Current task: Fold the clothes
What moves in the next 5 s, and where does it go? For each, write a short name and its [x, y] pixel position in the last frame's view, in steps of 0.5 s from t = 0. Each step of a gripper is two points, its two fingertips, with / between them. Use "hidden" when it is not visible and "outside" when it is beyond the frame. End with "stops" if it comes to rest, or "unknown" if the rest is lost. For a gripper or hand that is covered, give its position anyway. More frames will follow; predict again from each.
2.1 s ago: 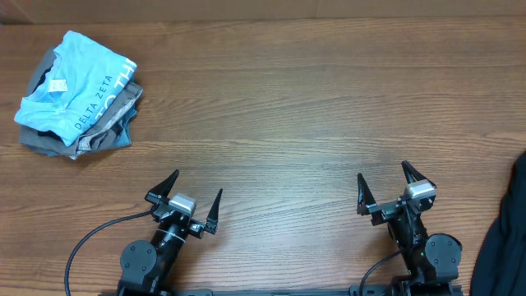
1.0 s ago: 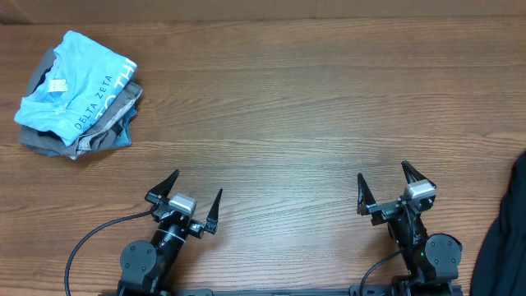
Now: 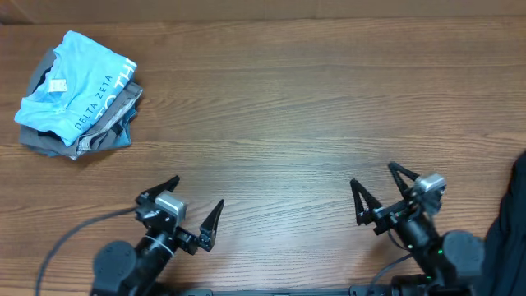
black t-shirt: [506, 242] [506, 242] [506, 242] [506, 242] [506, 242] [506, 224] [450, 164] [366, 154] [349, 152] [349, 152] [312, 152]
robot's left gripper: [177, 176]/[219, 197] [181, 140]/[225, 154] [197, 141]/[237, 154] [198, 141]/[238, 153] [200, 143]/[239, 153] [201, 142]/[240, 152] [199, 144]/[238, 153] [179, 136]/[223, 146] [213, 143]/[238, 147] [230, 150]/[245, 152] [190, 158]/[190, 158]
robot's right gripper: [354, 180]/[390, 164] [357, 131]/[394, 134] [493, 107]/[514, 142] outside outside [518, 147]/[519, 147] [357, 94]/[357, 94] [293, 112]/[308, 115] [382, 101]/[400, 111] [396, 116]/[417, 130] [392, 125]/[417, 140]

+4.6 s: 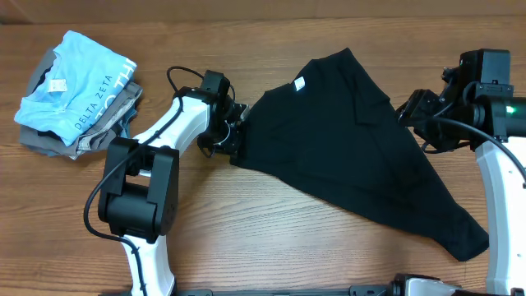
black t-shirt: [349, 152] [302, 152] [265, 151] [265, 151] [267, 140] [275, 136] [275, 136] [280, 135] [289, 132] stops
robot's left gripper: [234, 151]/[241, 152] [172, 160]/[172, 160] [151, 161]/[161, 157] [169, 128]/[186, 127] [188, 131]/[208, 133] [186, 130]/[210, 132] [192, 137]/[215, 139] [202, 171]/[220, 172] stops
robot's right gripper: [396, 116]/[418, 131] [389, 132]/[413, 146] [363, 142]/[381, 149] [336, 183]/[338, 184] [355, 136]/[357, 138] [376, 114]/[393, 122] [338, 155]/[354, 157] [359, 156]/[359, 156] [401, 63]/[428, 66] [380, 117]/[402, 123] [358, 151]/[375, 157]

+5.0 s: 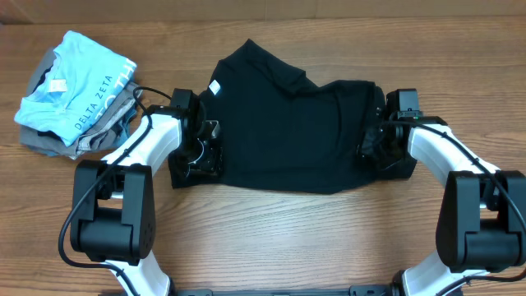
black t-shirt: [289, 131] [290, 130] [290, 130] [290, 130] [292, 130] [295, 129] [296, 129] [297, 130] [299, 133] [302, 136] [305, 139]
robot's left gripper: [203, 171]/[221, 171] [203, 171]/[222, 171] [203, 171]/[222, 171] [203, 171]/[222, 171] [203, 171]/[222, 171] [203, 171]/[222, 171] [200, 169]/[221, 169] [192, 127]/[217, 128] [157, 136]/[183, 134] [155, 137]/[182, 134] [153, 146]/[181, 143]
robot's right gripper: [358, 150]/[375, 156] [365, 151]/[380, 155] [366, 136]/[382, 139] [373, 143]/[378, 144] [392, 126]/[392, 126] [475, 88]/[501, 109] [400, 126]/[421, 139] [378, 164]/[382, 166] [399, 181]/[400, 182] [396, 205]/[407, 211] [388, 184]/[406, 195]

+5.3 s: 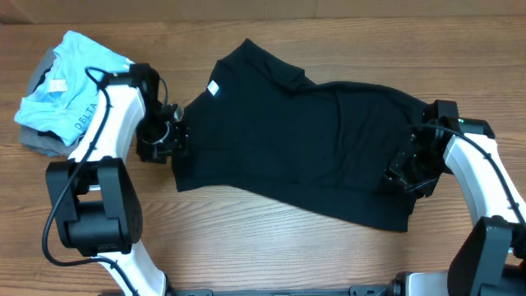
black t-shirt: [306, 140] [306, 140] [306, 139] [306, 139] [307, 138] [307, 138] [307, 138] [310, 123] [324, 119] [316, 133] [307, 148]
robot's left gripper: [168, 161]/[193, 156] [175, 150]/[198, 147] [184, 158]/[185, 158] [175, 134]/[176, 134] [175, 135]/[175, 135] [175, 135]/[175, 135] [175, 135]/[176, 135] [162, 108]/[162, 108] [93, 70]/[93, 70] [26, 70]/[26, 70] [160, 10]/[176, 12]
robot's right gripper: [382, 180]/[397, 191] [382, 177]/[398, 187] [382, 176]/[398, 187] [404, 181]/[418, 195] [387, 195]/[395, 203] [391, 189]/[401, 198] [390, 196]/[391, 197] [417, 156]/[417, 156] [487, 122]/[487, 123] [520, 131]/[520, 131] [447, 48]/[458, 58]

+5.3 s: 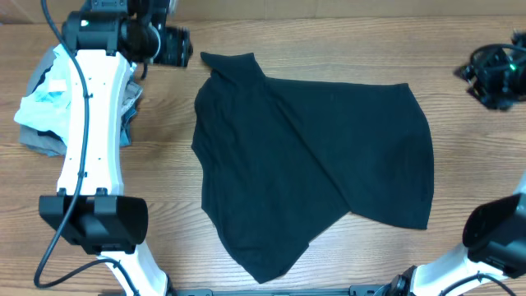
black t-shirt: [301, 158] [301, 158] [292, 151] [282, 149] [281, 149] [281, 146] [240, 128] [240, 128] [242, 128] [251, 131] [255, 126]
robot's left gripper: [162, 57]/[189, 58] [205, 133]/[208, 133] [217, 149]/[217, 149] [156, 103]/[157, 103] [194, 149]/[196, 149] [196, 170]/[197, 170] [142, 135]/[145, 135] [171, 129]/[183, 129] [197, 163]/[208, 163] [199, 206]/[205, 206] [192, 186]/[193, 186]
robot's right gripper: [454, 80]/[467, 96] [441, 90]/[455, 103] [443, 97]/[459, 112] [402, 136]/[416, 147] [394, 181]/[409, 193] [413, 172]/[413, 172] [416, 147]/[430, 160] [354, 141]/[368, 146] [350, 165]/[350, 165] [403, 137]/[403, 137] [406, 97]/[409, 99]

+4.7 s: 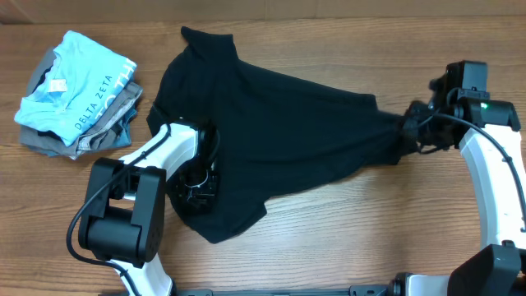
black t-shirt: [256, 133] [255, 122] [251, 122] [250, 123] [249, 123] [245, 124] [239, 125] [237, 123] [234, 122] stops
robot's left gripper: [196, 206]/[201, 206] [187, 183]/[190, 183] [210, 167]/[222, 171] [244, 185]/[257, 196] [249, 192]/[251, 194] [236, 188]/[236, 188] [206, 168]/[206, 168] [199, 177]/[199, 177] [211, 153]/[213, 153] [199, 148]/[200, 148] [198, 149]/[199, 150]
robot's right gripper: [407, 126]/[407, 126] [393, 101]/[407, 110] [392, 135]/[407, 145] [391, 136]/[406, 146] [391, 136]/[406, 147] [391, 140]/[408, 151] [372, 155]/[390, 167] [365, 189]/[365, 189] [377, 133]/[378, 133] [368, 141]/[380, 149] [362, 153]/[370, 157]

